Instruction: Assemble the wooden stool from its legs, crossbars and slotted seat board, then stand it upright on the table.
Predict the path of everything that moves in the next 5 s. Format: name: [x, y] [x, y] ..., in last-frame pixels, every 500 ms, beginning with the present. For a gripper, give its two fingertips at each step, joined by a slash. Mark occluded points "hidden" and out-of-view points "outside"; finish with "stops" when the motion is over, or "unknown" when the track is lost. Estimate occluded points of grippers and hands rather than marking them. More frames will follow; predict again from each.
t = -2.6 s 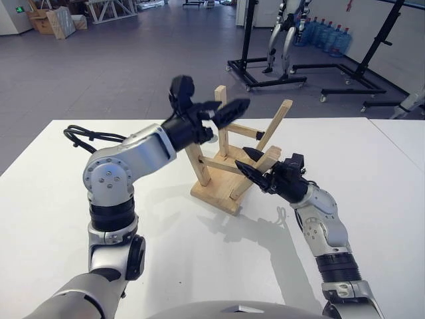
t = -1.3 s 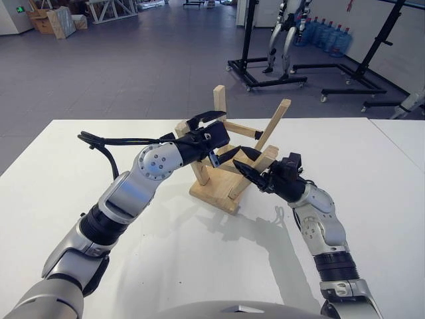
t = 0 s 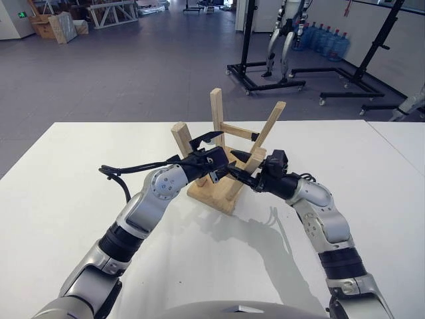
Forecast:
wooden stool: [224, 159] [222, 158] [222, 157] [222, 157] [222, 158] [226, 156] [218, 153] [216, 155] [213, 157] [210, 157] [209, 156]
left gripper: [224, 132]/[236, 161] [221, 129]/[233, 159] [217, 127]/[230, 156] [195, 105]/[216, 129] [169, 78]/[199, 96] [150, 89]/[180, 107] [128, 82]/[160, 98] [119, 78]/[153, 95] [110, 71]/[146, 88] [107, 66]/[143, 83] [98, 65]/[132, 83]
right gripper: [230, 152]/[226, 165] [228, 150]/[222, 163] [228, 149]/[221, 162] [232, 148]/[223, 164] [238, 148]/[226, 167] [323, 83]/[310, 82] [246, 158]/[236, 181] [219, 165]/[208, 191] [192, 163]/[182, 192] [163, 142]/[149, 169] [161, 110]/[141, 135]

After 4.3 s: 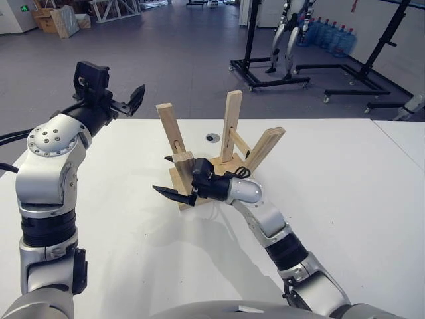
wooden stool: [211, 158] [209, 157] [209, 156] [209, 156] [209, 156] [209, 157] [213, 180] [214, 206] [213, 206] [202, 193] [201, 192]
left gripper: [108, 68]/[145, 84] [105, 64]/[141, 81] [81, 68]/[106, 91] [126, 140]/[133, 159] [157, 148]/[164, 166] [168, 145]/[176, 158] [167, 141]/[172, 143] [173, 147]/[177, 142] [179, 149]/[183, 142] [169, 140]/[175, 123] [120, 129]/[126, 112]
right gripper: [164, 158]/[152, 186] [161, 118]/[143, 143] outside [286, 134]/[285, 150] [258, 138]/[258, 154] [244, 143]/[244, 155] [258, 149]/[255, 152] [245, 154]/[242, 150] [236, 157]/[235, 150] [236, 138]/[236, 124] [269, 102]/[265, 90]

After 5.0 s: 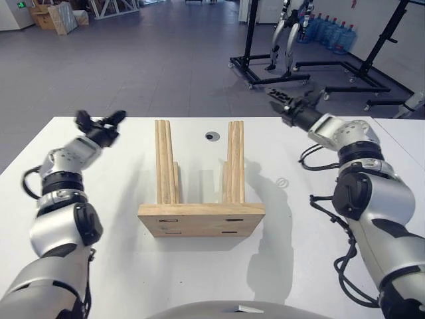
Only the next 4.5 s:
wooden stool: [201, 192] [202, 192] [201, 193] [204, 195] [210, 182] [213, 140] [204, 129] [204, 125] [203, 120] [203, 117]
left gripper: [120, 129]/[126, 112] [98, 197]/[107, 215] [152, 214]/[160, 237] [161, 208]/[170, 229] [165, 194]/[172, 202] [170, 128]/[172, 120] [162, 111]/[164, 102] [154, 121]/[159, 108] [145, 132]/[153, 114] [138, 141]/[149, 119]
right gripper: [269, 102]/[265, 90] [310, 210]/[311, 229] [251, 211]/[249, 231] [249, 211]/[246, 229] [258, 189]/[256, 197] [250, 135]/[248, 129] [240, 109]/[238, 100] [254, 114]/[253, 99] [269, 118]/[268, 98] [280, 122]/[280, 97]

